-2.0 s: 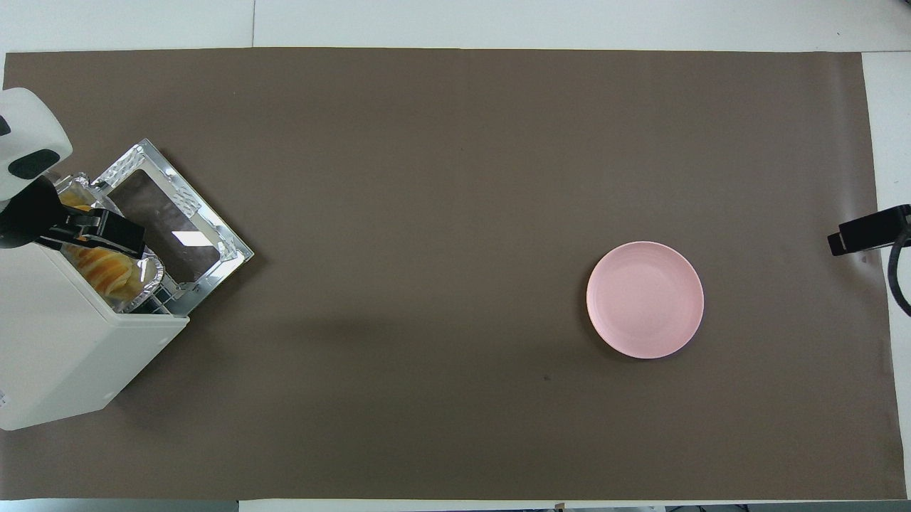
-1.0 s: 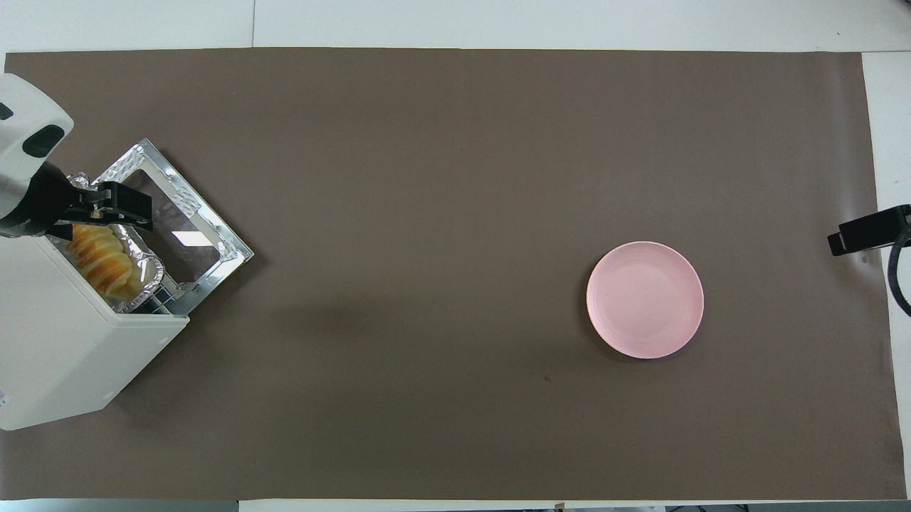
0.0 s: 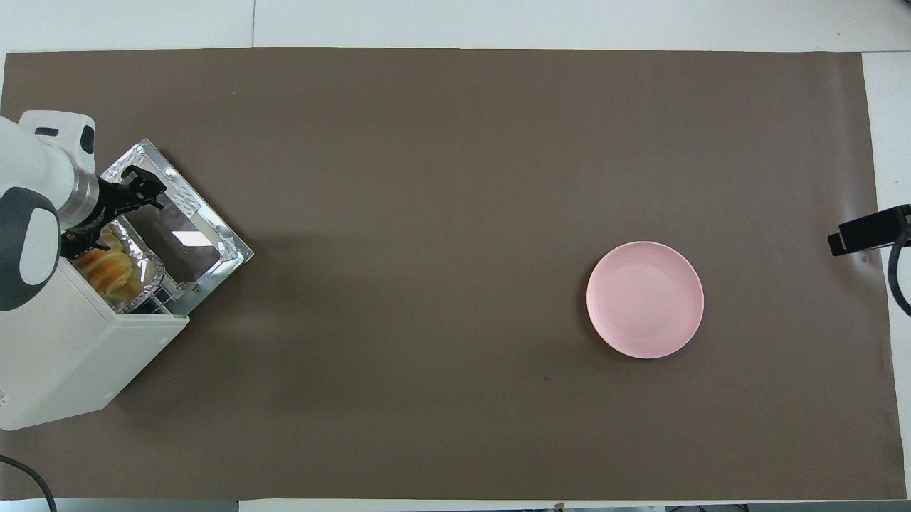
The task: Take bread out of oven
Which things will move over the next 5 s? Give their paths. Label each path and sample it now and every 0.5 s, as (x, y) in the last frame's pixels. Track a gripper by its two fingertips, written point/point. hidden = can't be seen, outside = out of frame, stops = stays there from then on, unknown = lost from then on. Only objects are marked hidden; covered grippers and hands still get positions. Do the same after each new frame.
aluminium foil tray: (101, 247) (103, 249) (111, 239) (248, 211) (350, 209) (417, 235) (440, 243) stops
golden ridged bread: (102, 256) (103, 257) (109, 247) (245, 208) (348, 211) (414, 231) (437, 238) stops
robot's left gripper: (153, 206)/(105, 245) (145, 233)/(127, 247) (143, 228)/(142, 228) (301, 197)/(300, 197) (443, 241)/(442, 241) (470, 252)/(467, 252) (452, 218)/(406, 226) (264, 207)/(201, 217) (155, 261)/(86, 265) (155, 271)/(85, 273) (153, 270)/(82, 272)
robot's right gripper: outside/(837, 244) outside/(837, 244) outside/(837, 244) outside/(837, 244) outside/(843, 244) outside/(851, 249) outside/(848, 250) (829, 222)/(749, 234) (618, 216)/(553, 220) (507, 216)/(453, 216) (505, 214)/(454, 213)

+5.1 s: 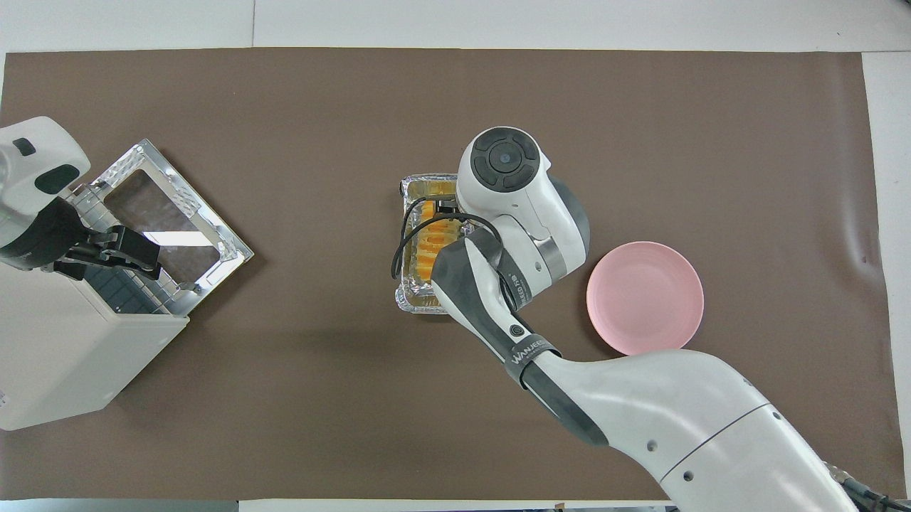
aluminium foil tray: (440, 243) (441, 243) (444, 241) (469, 223) (609, 160) (646, 154) (650, 148) stops
golden ridged bread: (437, 238) (438, 238) (442, 236) (466, 219) (599, 156) (635, 151) (638, 146) stops
robot's right gripper: (504, 215)/(454, 215) (492, 222)/(467, 222) (479, 215)/(478, 215) (533, 171)/(532, 171) (642, 134)/(641, 134) (670, 125)/(669, 125) (680, 111)/(660, 115) (686, 107)/(636, 119) (660, 117)/(614, 127) (651, 124)/(619, 131) (643, 129)/(635, 131)

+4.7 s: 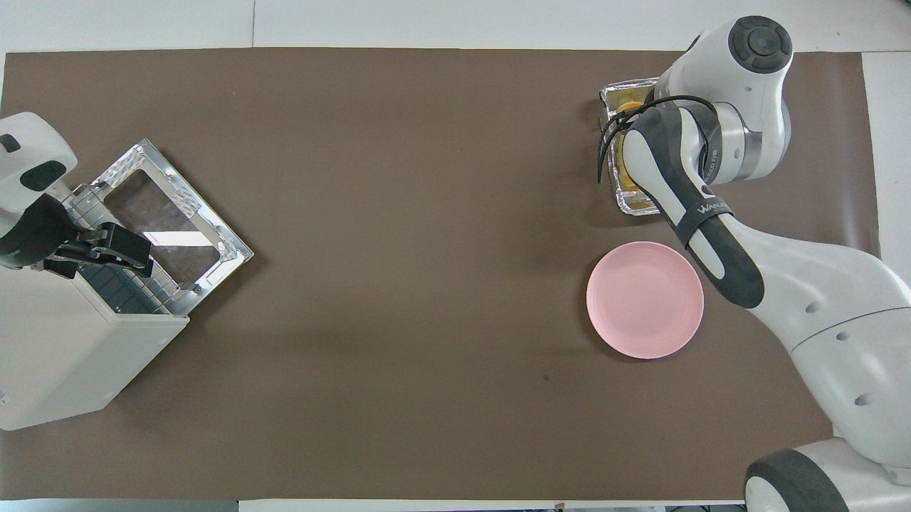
golden ridged bread: (638, 144) (644, 150) (669, 153) (666, 231) (648, 292) stops
robot's right gripper: (644, 127)/(628, 130) (649, 132)/(644, 133) (675, 143)/(669, 144) (673, 210)/(667, 210) (651, 276)/(645, 277) (648, 287)/(641, 288) (673, 283)/(628, 289) (721, 255)/(663, 263) (817, 238)/(748, 253) (900, 244)/(820, 260) outside/(834, 249)

